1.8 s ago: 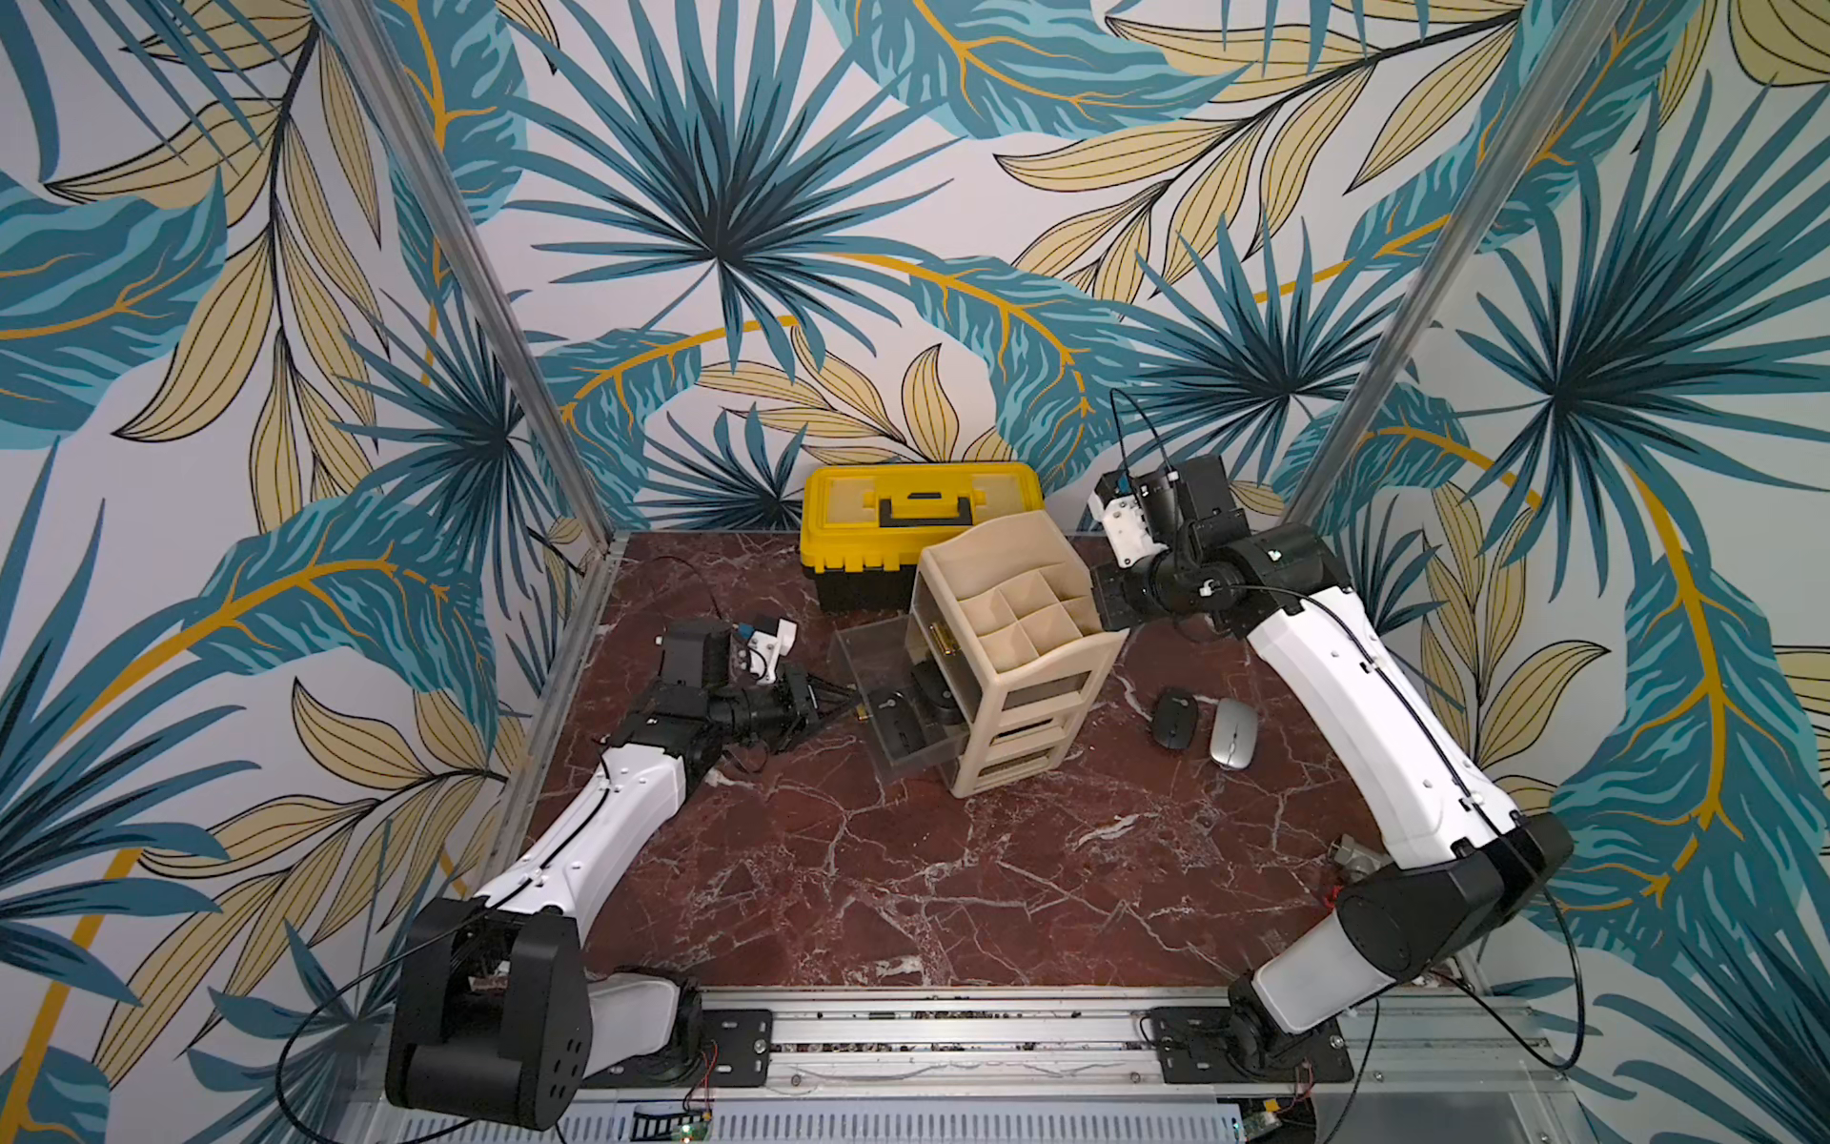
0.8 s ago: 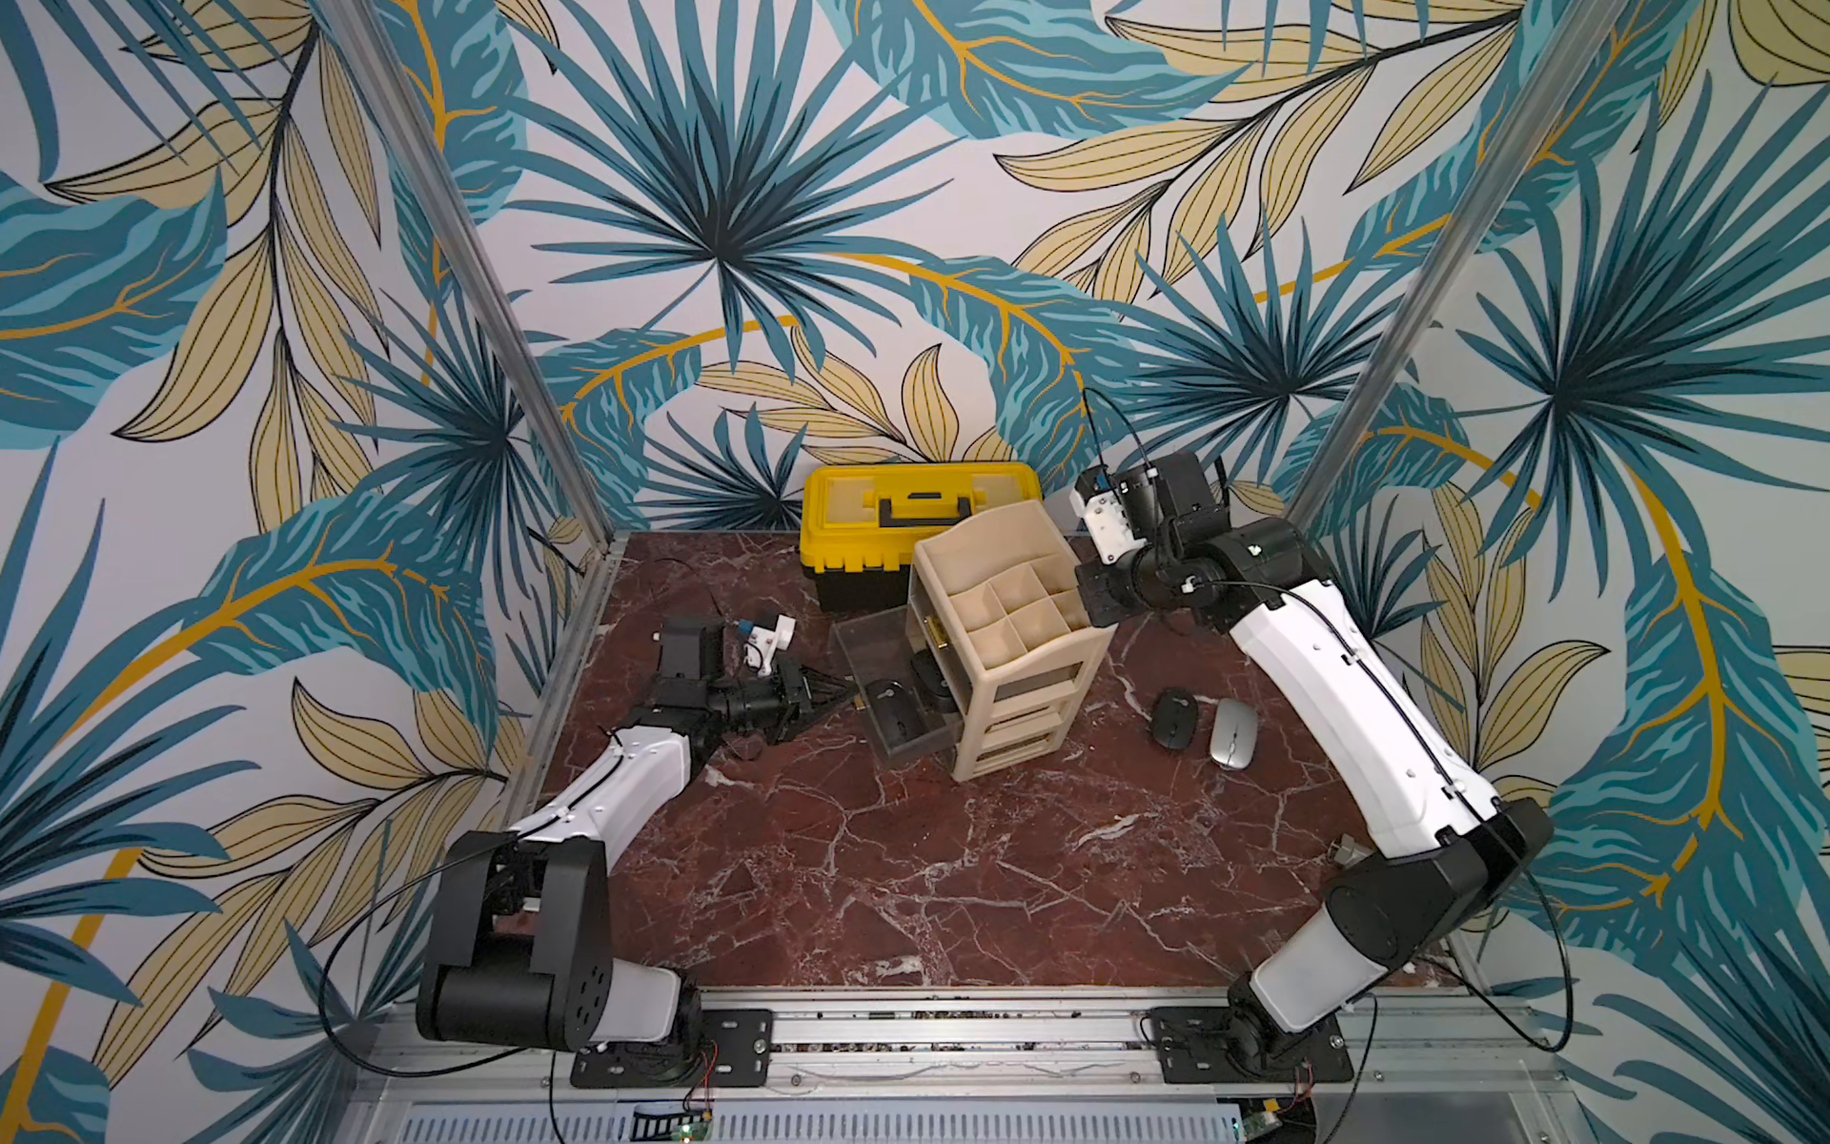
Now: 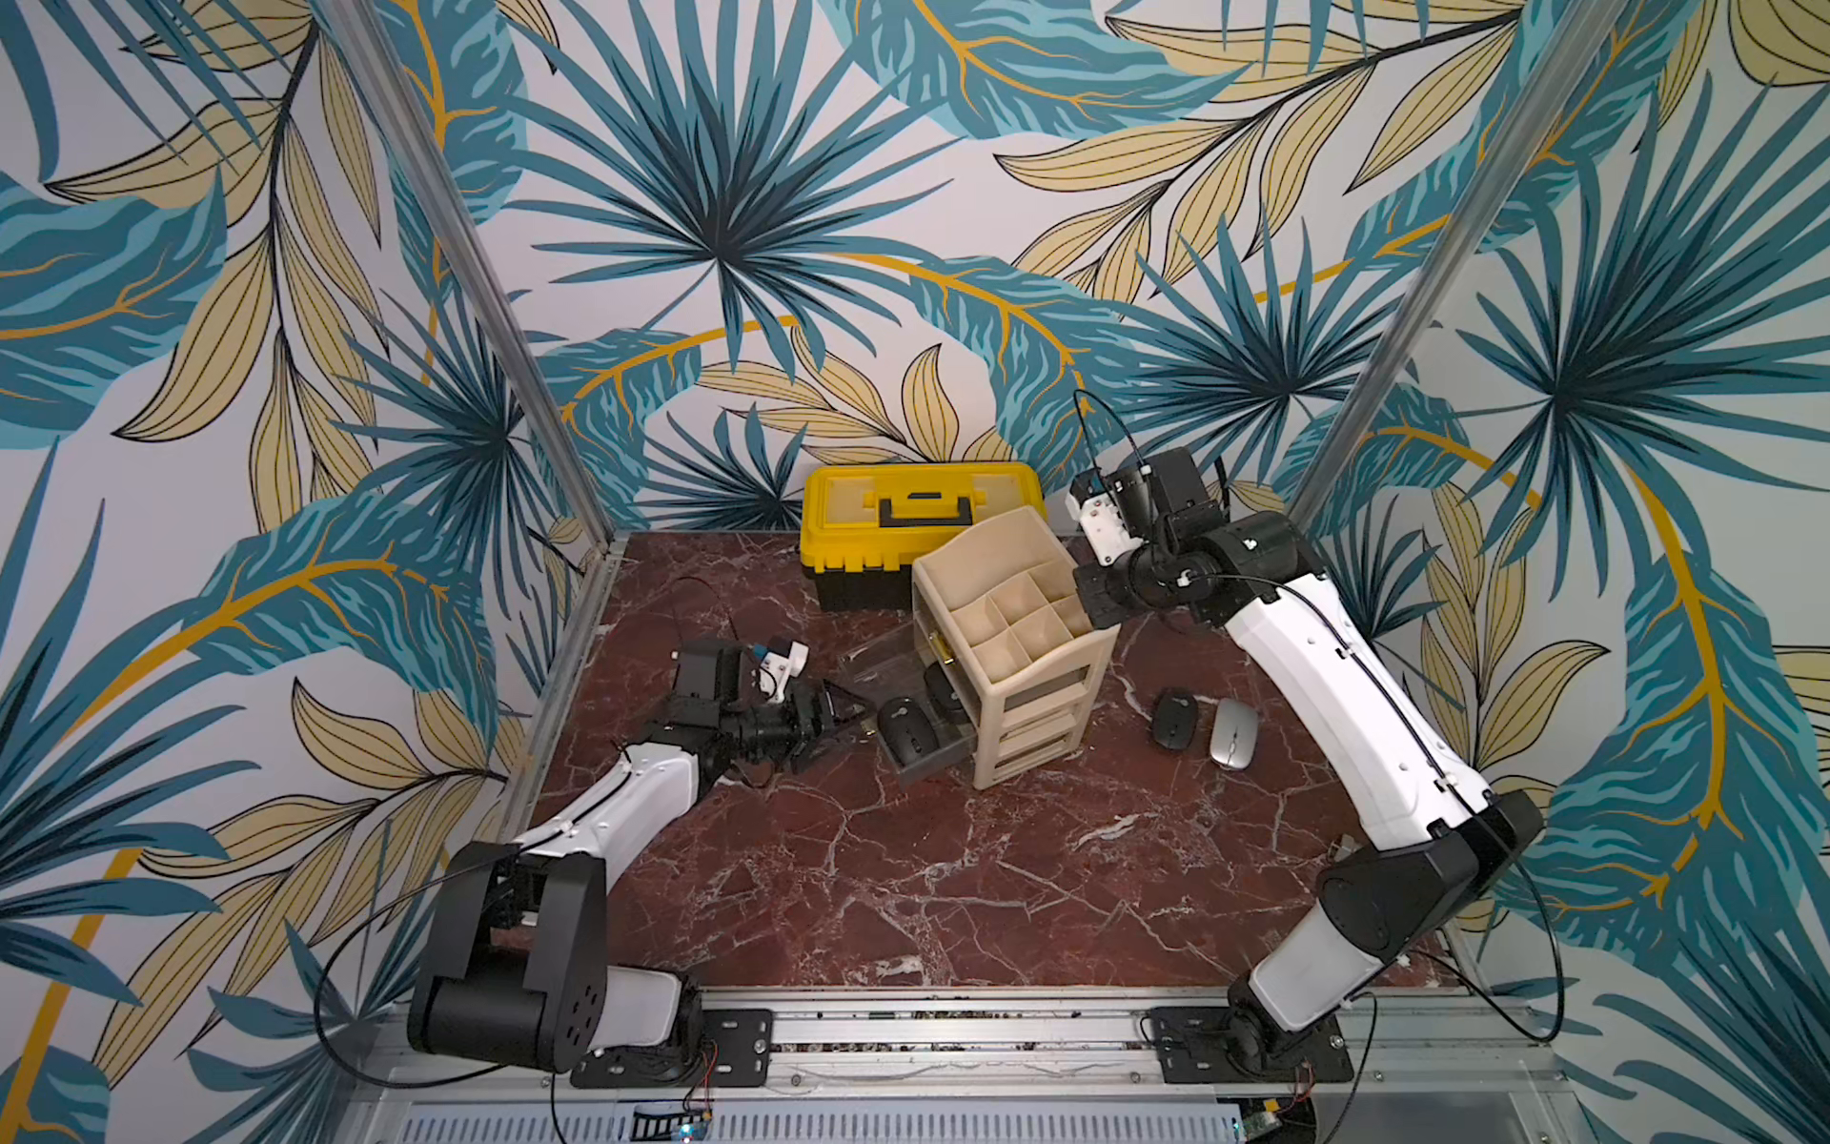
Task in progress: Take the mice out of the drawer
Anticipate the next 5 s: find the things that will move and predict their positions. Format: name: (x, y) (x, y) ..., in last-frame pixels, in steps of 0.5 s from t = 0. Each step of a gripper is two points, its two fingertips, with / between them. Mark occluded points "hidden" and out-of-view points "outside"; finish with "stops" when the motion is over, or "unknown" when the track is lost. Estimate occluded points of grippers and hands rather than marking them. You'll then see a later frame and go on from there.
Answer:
left gripper: (872, 706)/(861, 735) (838, 674)/(821, 694) (794, 648)/(777, 665) (754, 639)/(743, 659) stops
right gripper: (1095, 623)/(1084, 603) (1008, 616)/(989, 591) (923, 633)/(901, 605) (871, 677)/(850, 652) (870, 699)/(845, 672) (880, 700)/(851, 672) (886, 698)/(858, 669) (895, 712)/(866, 684) (901, 718)/(872, 692) (909, 724)/(881, 698) (912, 727)/(881, 704)

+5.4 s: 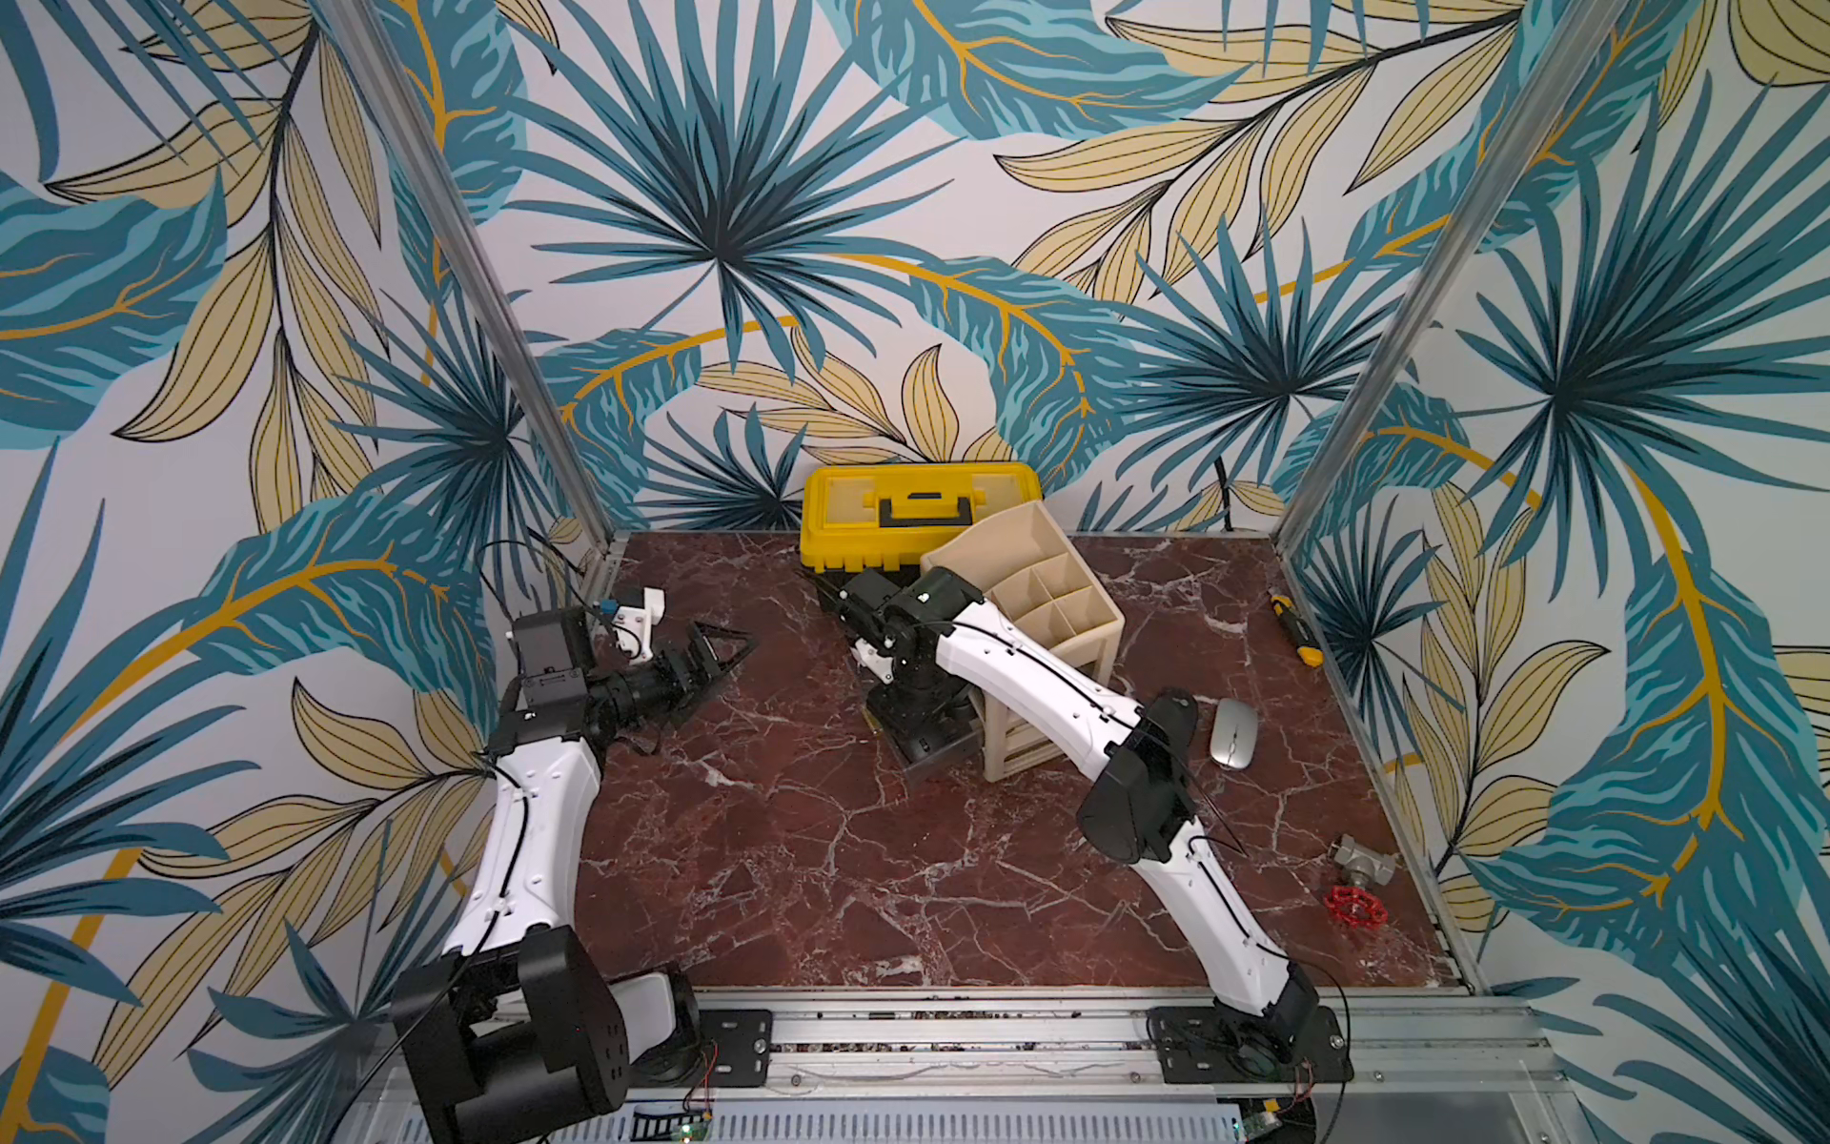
beige drawer organizer: (1024, 638) (1015, 626) (1024, 621) (1052, 619) (1064, 618) (1064, 618) (1065, 619) (1067, 620) (1069, 621) (1051, 632) (1038, 639)
translucent grey drawer: (921, 698) (935, 701) (946, 695) (957, 681) (961, 675) (961, 675) (959, 671) (957, 666) (955, 661) (937, 674) (923, 682)
black computer mouse: (912, 721) (929, 726) (941, 721) (953, 704) (958, 698) (958, 698) (952, 690) (945, 679) (938, 669) (917, 680) (903, 692)
black computer mouse: (955, 695) (964, 698) (975, 692) (987, 674) (992, 666) (992, 666) (990, 664) (987, 661) (984, 658) (966, 670) (950, 681)
left gripper: (749, 635)/(738, 658) (749, 635)/(738, 658) (749, 635)/(738, 658) (800, 651)/(783, 668) (843, 628)/(830, 645) (878, 579)/(875, 602) (888, 573)/(886, 598) (902, 571)/(901, 598) (915, 569)/(915, 598) (890, 620)/(920, 612) (870, 664)/(933, 626)
right gripper: (915, 729)/(881, 709) (932, 729)/(898, 718) (941, 726)/(904, 712) (957, 706)/(924, 694) (1038, 637)/(1016, 620) (1152, 546)/(1146, 521) (1146, 561)/(1140, 538) (1142, 570)/(1135, 549) (1138, 578)/(1129, 561) (1120, 592)/(1112, 575) (1105, 599)/(1096, 582)

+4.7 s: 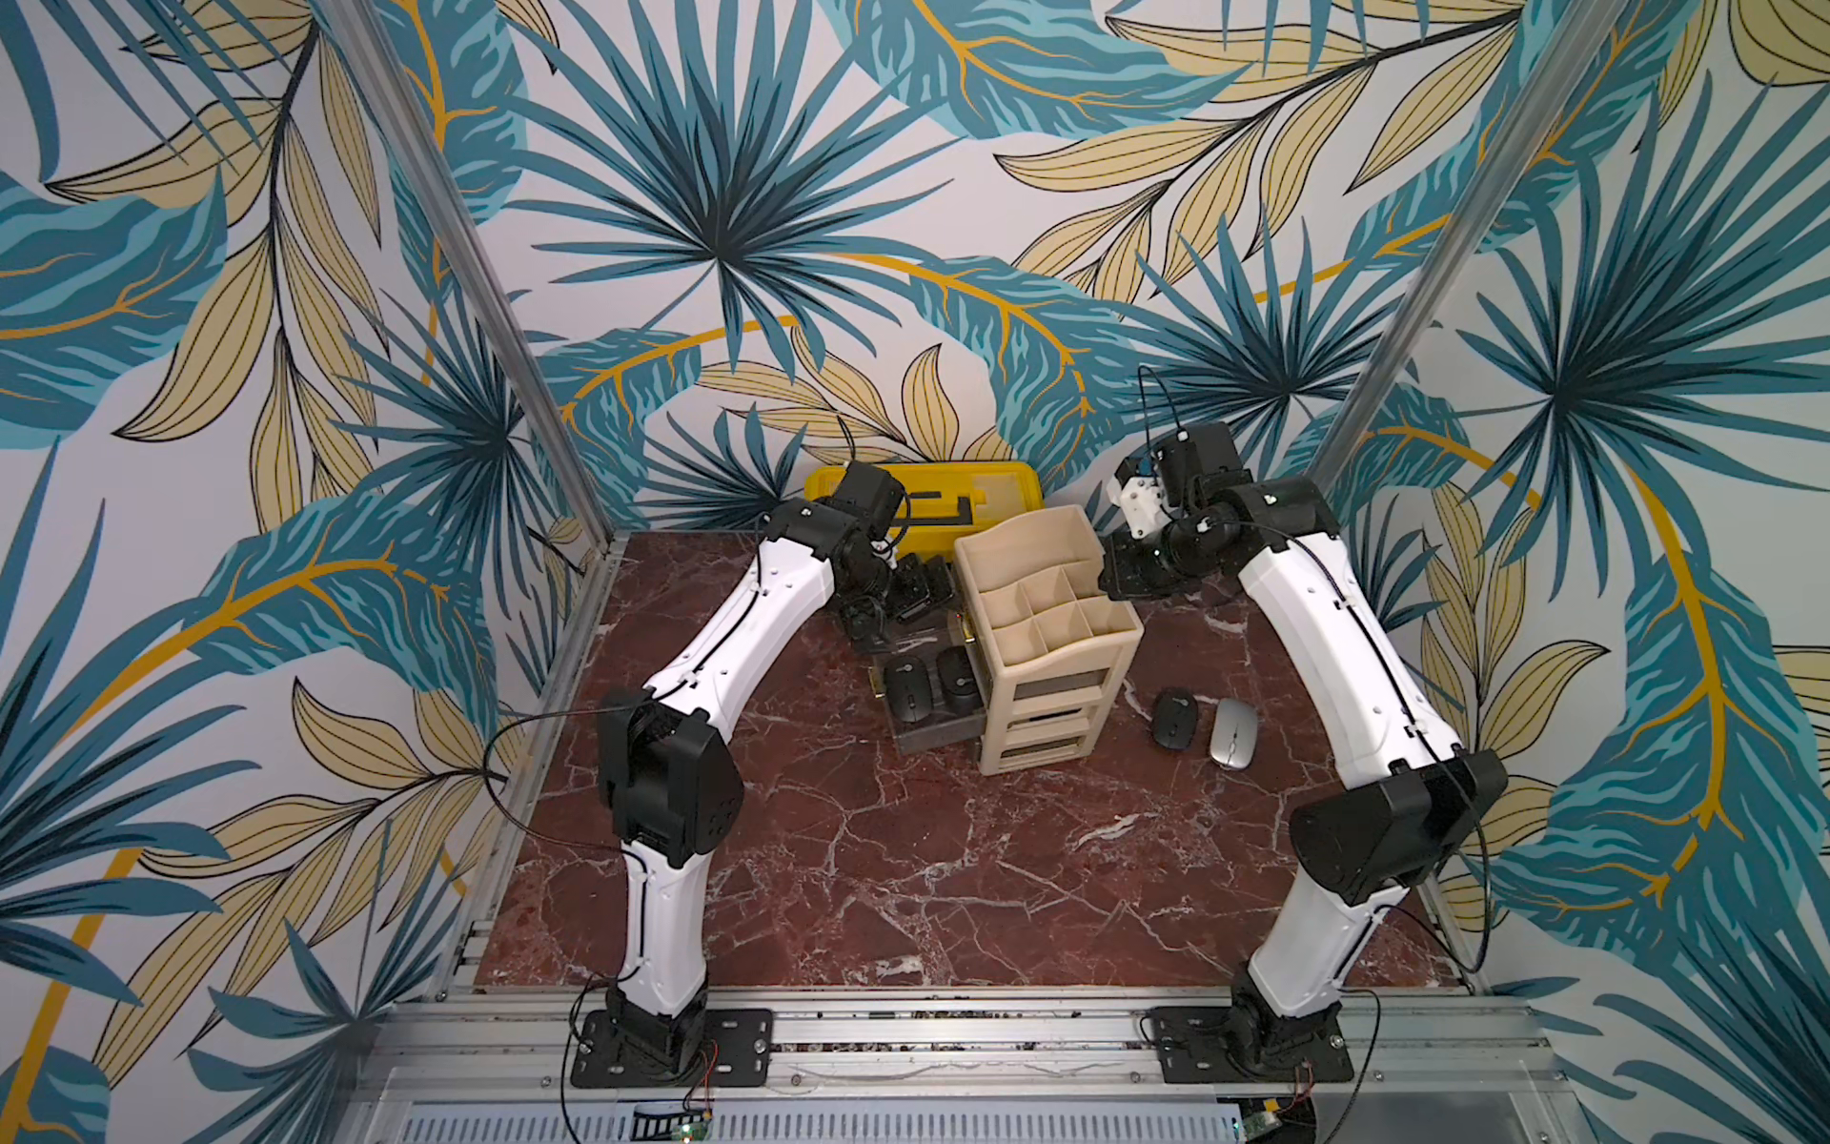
translucent grey drawer: (926, 681) (921, 684) (915, 690) (909, 695) stops
black computer mouse: (906, 689) (901, 695) (895, 700) (889, 705) (882, 711) (878, 715) (878, 715) (878, 715) (878, 711) (809, 643) (705, 674)
black computer mouse: (955, 678) (946, 684) (941, 687) stops
left gripper: (875, 655)/(935, 615) (866, 672)/(932, 635) (860, 674)/(927, 644) (854, 677)/(923, 654) (847, 688)/(918, 670) (843, 701)/(913, 682) (849, 714)/(911, 695) (857, 726)/(907, 710) (861, 720)/(901, 708) (792, 647)/(828, 638) (688, 677)/(725, 669)
right gripper: (1109, 598)/(1101, 581) (1101, 601)/(1092, 583) (1094, 602)/(1085, 585) (1087, 603)/(1078, 586) (1078, 603)/(1069, 586) stops

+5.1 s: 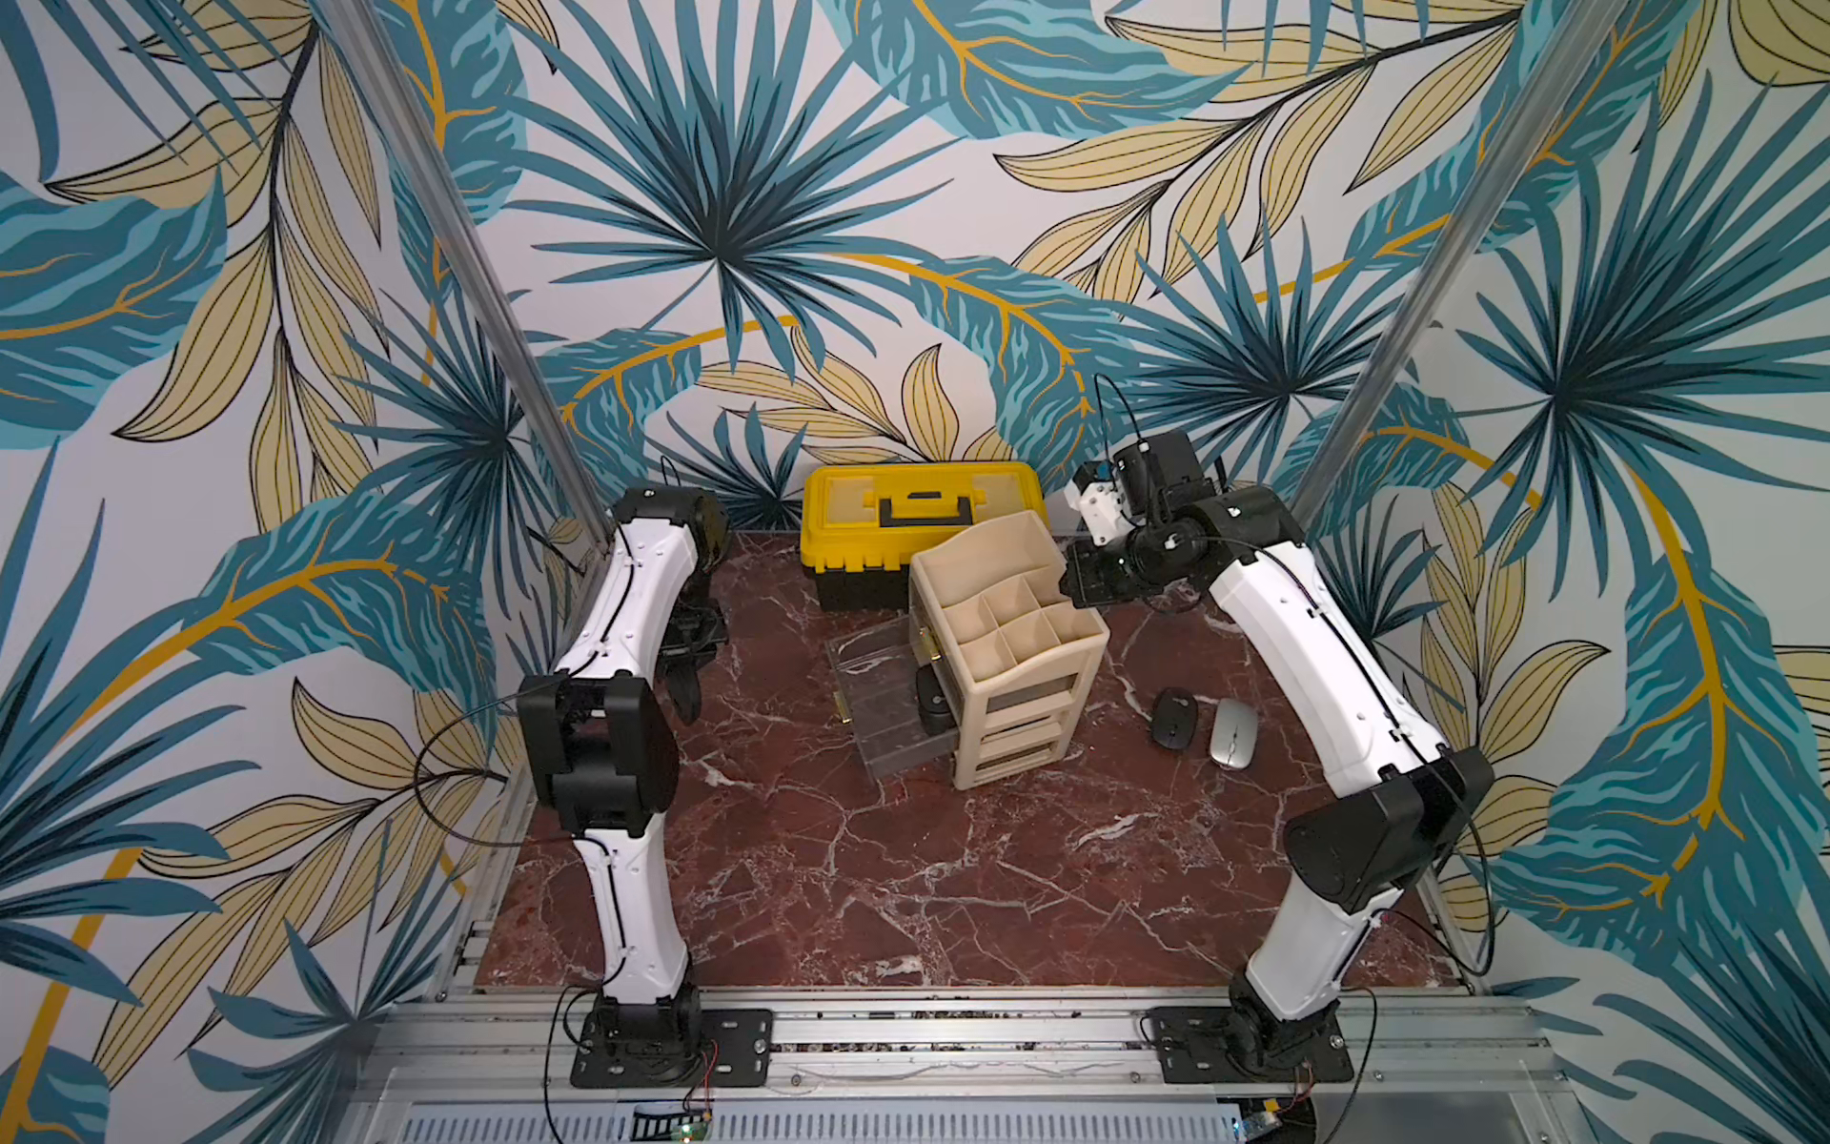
black computer mouse: (683, 686) hidden hidden hidden (672, 755) (672, 755) (672, 755) (670, 756) (666, 751) (668, 739) (672, 734)
left gripper: (666, 689)/(703, 681) (663, 714)/(696, 707) (660, 738)/(690, 732) (655, 736)/(701, 720) (701, 641)/(745, 628) (663, 732)/(719, 699) (644, 795)/(702, 744) (651, 797)/(696, 752) (654, 771)/(692, 749) (685, 732)/(721, 723) (757, 684)/(777, 686)

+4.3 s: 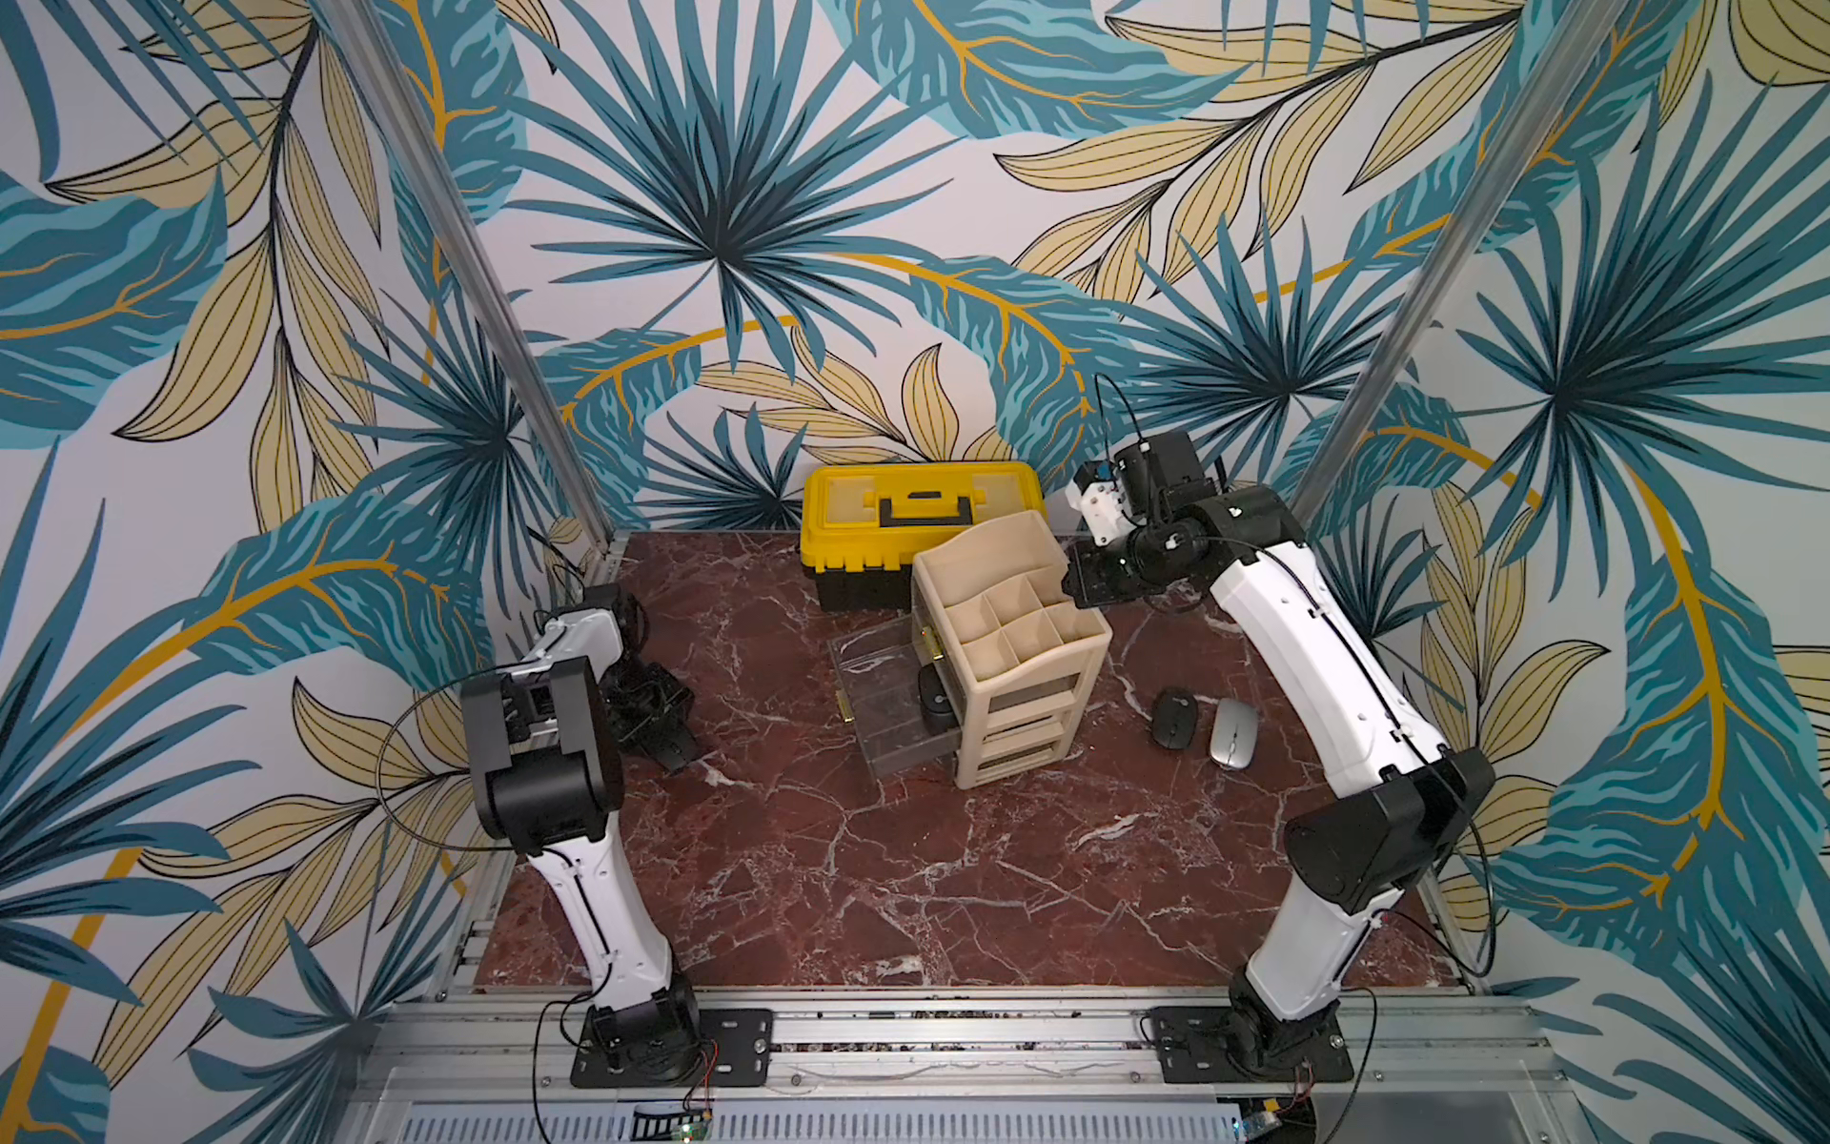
left gripper: (652, 755)/(695, 741) (723, 706)/(751, 704) (795, 658)/(807, 666) (866, 609)/(864, 629) (876, 649)/(889, 647) (884, 681)/(909, 661) (897, 678)/(921, 661) (910, 673)/(928, 658) (917, 681)/(934, 667) (922, 704)/(942, 688) (914, 696)/(934, 681)

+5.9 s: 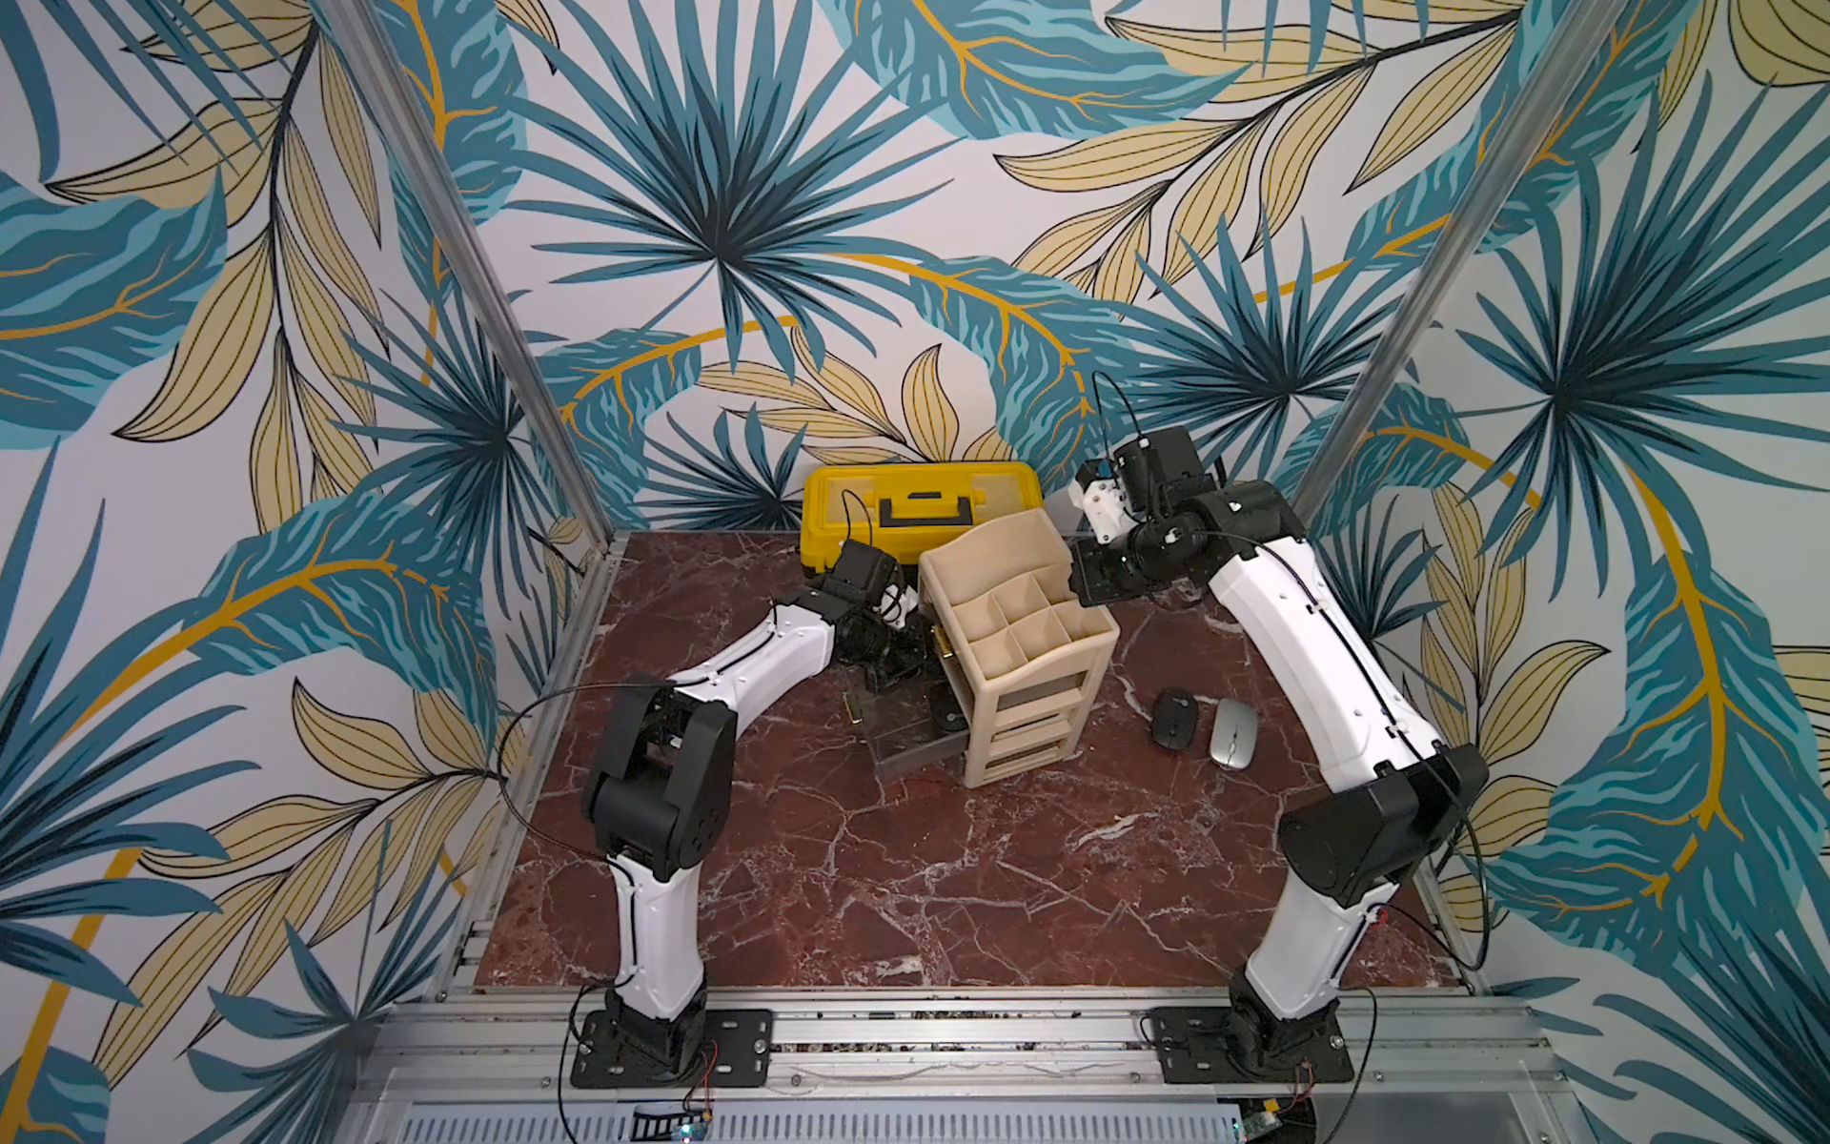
black computer mouse: (944, 701) (946, 698) (946, 692) (932, 666) (938, 666) (941, 666) (932, 664) (909, 666) stops
left gripper: (926, 686)/(944, 669) (935, 715)/(958, 695) (935, 709)/(958, 689) (912, 681)/(935, 661) (929, 686)/(949, 664) (935, 701)/(955, 672) (941, 689)/(946, 658) (918, 692)/(921, 658) (882, 676)/(890, 649) (880, 661)/(897, 638) (884, 652)/(906, 632)

